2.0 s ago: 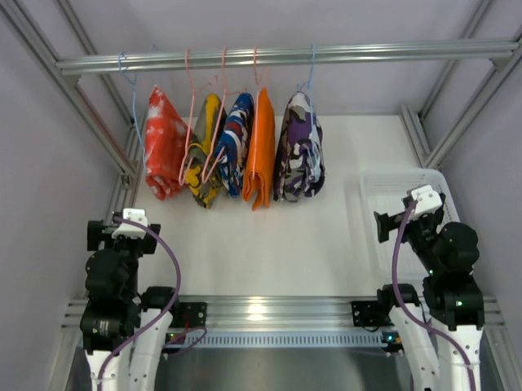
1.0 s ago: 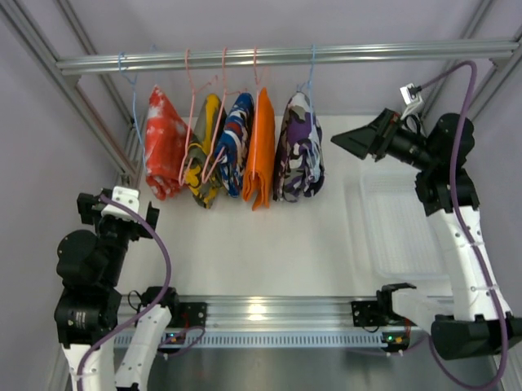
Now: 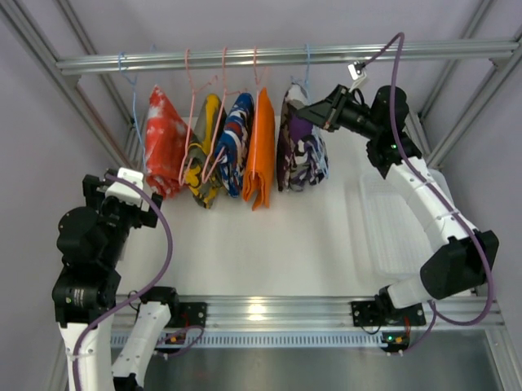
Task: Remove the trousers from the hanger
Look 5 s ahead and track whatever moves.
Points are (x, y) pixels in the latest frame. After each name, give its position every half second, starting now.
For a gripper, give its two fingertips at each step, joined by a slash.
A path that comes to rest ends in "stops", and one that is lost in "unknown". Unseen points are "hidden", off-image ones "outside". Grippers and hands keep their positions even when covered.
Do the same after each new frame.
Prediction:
purple camouflage trousers: (300, 143) (299, 146) (303, 138) (327, 142) (314, 160) (310, 172) (307, 201) (307, 201) (295, 219) (295, 212) (290, 213)
light blue wire hanger: (309, 111) (308, 104) (324, 93) (345, 118) (340, 131) (338, 142) (336, 168) (335, 188) (323, 199) (319, 193) (314, 183)
robot's left gripper: (114, 180)/(155, 191) (116, 180)/(156, 191) (119, 176)/(159, 188) (158, 145)/(190, 171) (239, 107)/(252, 145) (293, 111)/(301, 149) (337, 118)/(340, 143) (339, 143)/(339, 144) (326, 155)/(326, 156) (325, 141)/(325, 142) (319, 125)/(320, 126)
robot's right gripper: (296, 112)/(296, 112) (296, 101)/(296, 101) (319, 85)/(319, 85) (338, 112)/(338, 112) (334, 132)/(334, 132) (331, 138)/(331, 138) (335, 165)/(335, 164) (335, 178)/(343, 164) (375, 185)/(403, 156) (340, 227)/(358, 206) (332, 224)/(349, 209)

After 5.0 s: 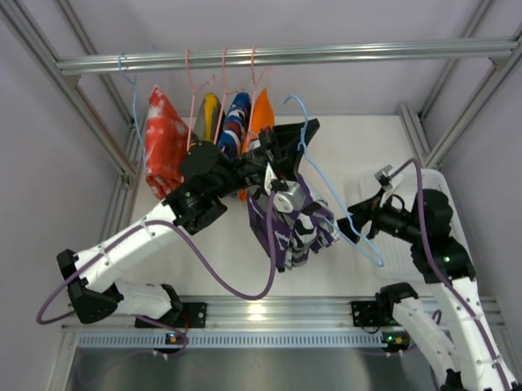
purple camouflage trousers: (290, 213) (286, 211) (287, 208) (290, 206) (292, 202) (302, 196) (304, 197) (313, 208) (322, 211) (336, 204) (356, 180)
light blue wire hanger: (314, 182) (310, 180) (314, 180) (320, 181) (325, 177) (335, 167) (334, 165) (312, 198) (306, 221) (302, 232) (300, 238)
robot's left gripper: (318, 122)/(319, 123) (312, 116)/(313, 117) (317, 117)/(317, 118) (325, 121)/(326, 122) (333, 118)/(333, 120) (342, 113)/(342, 115) (329, 116)/(329, 117) (303, 165)/(303, 166) (300, 206)/(300, 206) (299, 219)/(299, 219) (296, 229)/(296, 229)
robot's right gripper: (330, 224)/(348, 209) (329, 234)/(341, 212) (335, 250)/(346, 213) (331, 225)/(342, 195) (325, 213)/(338, 188) (332, 199)/(348, 183) (331, 185)/(334, 182) (336, 187)/(339, 184) (340, 178)/(343, 174) (357, 157)/(360, 152) (394, 116)/(399, 113)

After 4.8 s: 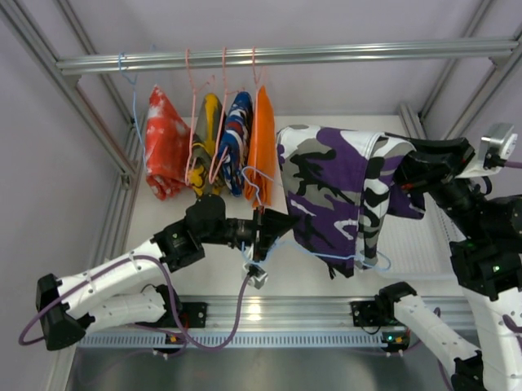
purple camouflage trousers: (343, 187) (384, 165) (424, 181) (415, 207) (397, 213) (398, 216) stops
light blue wire hanger: (303, 232) (293, 249) (292, 251) (294, 244) (295, 239) (293, 237) (296, 229) (306, 221) (318, 218) (319, 217) (318, 200)
robot's left gripper: (299, 222)/(299, 222) (292, 246)/(292, 246) (292, 230)/(292, 230) (292, 227)/(292, 227) (292, 222)/(292, 222) (295, 216)/(295, 217) (290, 224)/(290, 225) (312, 203)/(312, 203) (323, 203)/(323, 204) (322, 202)/(322, 202) (326, 190)/(313, 211)
robot's right gripper: (378, 136)/(382, 131) (425, 88)/(432, 86) (459, 138)/(467, 138) (406, 169)/(410, 166) (416, 193)/(420, 190) (396, 219)/(423, 198) (388, 248)/(421, 216) (351, 229)/(355, 197) (324, 234)/(323, 213) (317, 234)/(316, 219) (316, 231)/(316, 229)

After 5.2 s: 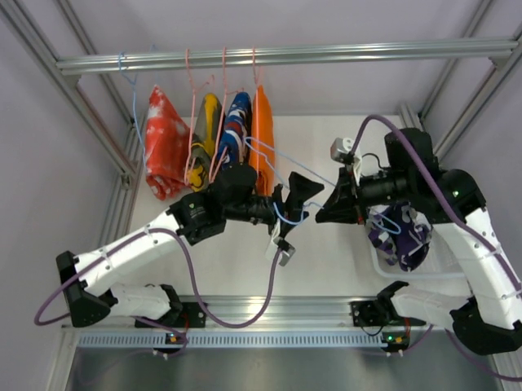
light blue wire hanger: (318, 191) (336, 210) (354, 203) (385, 158) (415, 99) (402, 96) (399, 99) (402, 99) (402, 99) (400, 99) (404, 99)
robot's left gripper: (324, 190)/(309, 215) (304, 197)/(294, 222) (269, 194)/(268, 216) (257, 164)/(267, 196) (249, 123)/(275, 159) (237, 114)/(269, 141) (223, 110)/(256, 132) (204, 106)/(240, 123) (189, 105)/(225, 116) (180, 94)/(217, 103) (177, 91)/(215, 103)
robot's right gripper: (316, 218)/(316, 217) (325, 219)/(325, 218) (361, 189)/(362, 188) (387, 169)/(389, 169) (420, 83)/(421, 83) (401, 86)/(402, 86) (383, 100)/(407, 100) (395, 134)/(438, 124) (308, 145)/(323, 131) (248, 120)/(270, 113) (248, 106)/(263, 104)

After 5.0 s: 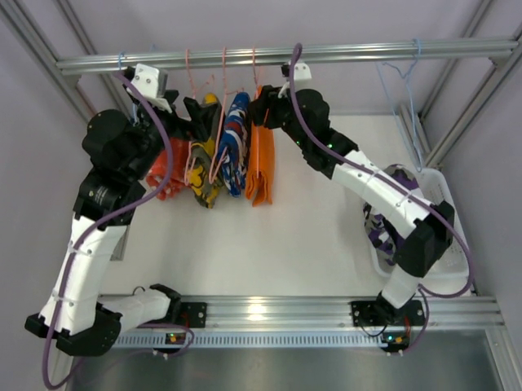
orange trousers: (260, 148) (262, 148) (268, 146) (280, 148) (297, 159) (310, 172) (321, 191) (324, 208) (321, 221) (314, 223) (303, 229)
pink wire hanger: (259, 111) (261, 110) (267, 107) (283, 102) (305, 114) (317, 127) (325, 147) (322, 162) (315, 174) (310, 175) (295, 174)
robot's left gripper: (178, 92)/(215, 103) (177, 92)/(215, 105) (180, 94)/(216, 107) (185, 92)/(221, 107) (217, 91)/(245, 115) (279, 113)/(288, 149) (302, 112)/(310, 142) (321, 120)/(325, 141) (322, 129)/(324, 141) (325, 144)/(325, 144) (304, 157)/(304, 158)
robot's right gripper: (248, 105)/(264, 103) (250, 105)/(252, 105) (254, 104)/(255, 103) (273, 87)/(274, 86) (296, 104)/(297, 103) (310, 117)/(311, 116) (319, 138)/(320, 137) (318, 156)/(319, 156) (316, 170)/(317, 169) (305, 186)/(318, 168) (367, 188)/(391, 160)

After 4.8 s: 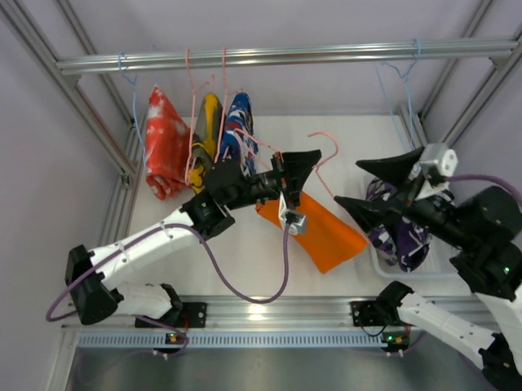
orange trousers: (312, 226) (290, 233) (287, 214) (287, 211) (290, 209) (280, 221) (282, 218) (287, 210) (309, 217) (317, 200) (350, 187)
pink wire hanger: (305, 177) (281, 170) (268, 155) (271, 146) (267, 145) (264, 148) (263, 151) (255, 165) (265, 191) (281, 210) (274, 224)
robot's left gripper: (320, 153)/(321, 153) (289, 150)/(290, 150) (278, 118)/(278, 118) (281, 109)/(282, 110) (275, 109)/(275, 110) (273, 111)/(273, 112) (274, 117)/(274, 117) (260, 136)/(261, 137) (269, 174)/(269, 175) (291, 207)/(291, 207) (289, 227)/(289, 227)
robot's right gripper: (335, 195)/(355, 162) (355, 198)/(374, 174) (350, 246)/(363, 217) (335, 240)/(345, 215) (345, 246)/(356, 218) (332, 236)/(339, 214) (326, 226)/(329, 213) (332, 205)/(333, 203) (347, 194)/(348, 192) (346, 170)/(347, 168) (381, 136)/(382, 134)

